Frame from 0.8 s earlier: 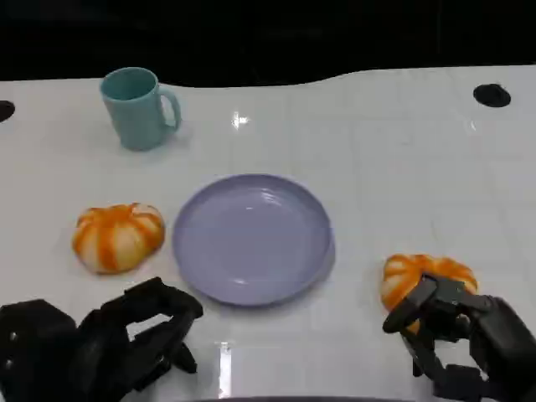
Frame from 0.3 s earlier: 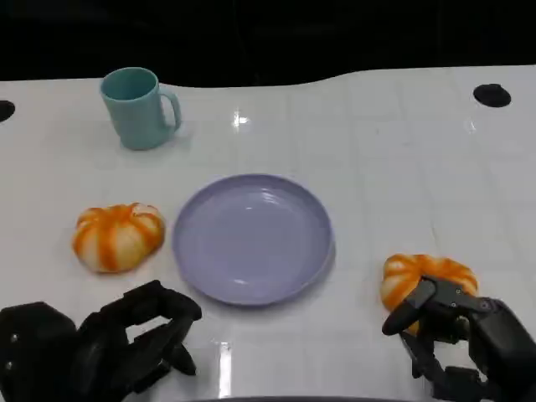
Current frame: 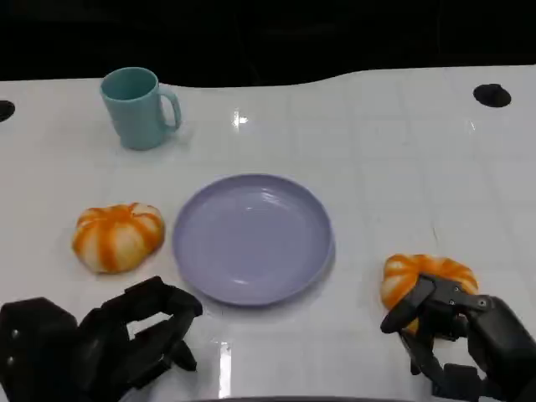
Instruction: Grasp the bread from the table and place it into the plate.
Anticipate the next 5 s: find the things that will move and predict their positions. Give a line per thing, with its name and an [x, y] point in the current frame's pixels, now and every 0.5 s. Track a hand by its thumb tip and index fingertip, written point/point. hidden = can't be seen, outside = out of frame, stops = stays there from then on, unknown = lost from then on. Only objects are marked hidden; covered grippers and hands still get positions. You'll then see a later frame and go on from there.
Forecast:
orange striped bread roll: [429, 294] [429, 294] [429, 294] [429, 294] [429, 294] [421, 287] [420, 284] [402, 265] [363, 236] [306, 226] [273, 229]
left robot hand: [190, 312]/[200, 312] [190, 312]/[201, 312] [191, 311]/[201, 310] [193, 308]/[203, 308] [195, 306]/[205, 306] [196, 306]/[207, 306] [198, 307]/[209, 307] [200, 308]/[211, 308] stops
right robot hand: [399, 332]/[384, 329] [403, 330]/[379, 313] [435, 340]/[399, 246] [436, 345]/[395, 256] [436, 347]/[392, 265] [421, 327]/[388, 262] [417, 320]/[390, 269] [402, 303]/[375, 257] [364, 274]/[339, 230] [308, 262]/[281, 220] [276, 262]/[245, 213]

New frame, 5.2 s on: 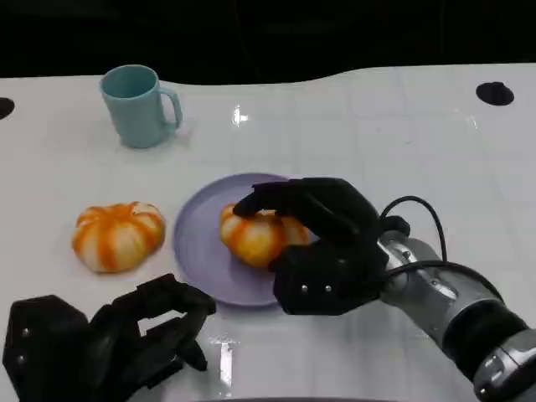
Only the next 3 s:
orange striped bread roll: [265, 233] [257, 260] stops
right robot hand: [269, 265]/[234, 211] [283, 263]/[254, 205] [321, 285]/[295, 232] [369, 315]/[348, 298] [396, 331]/[378, 329] [402, 334]/[385, 332] [402, 336]/[385, 334]

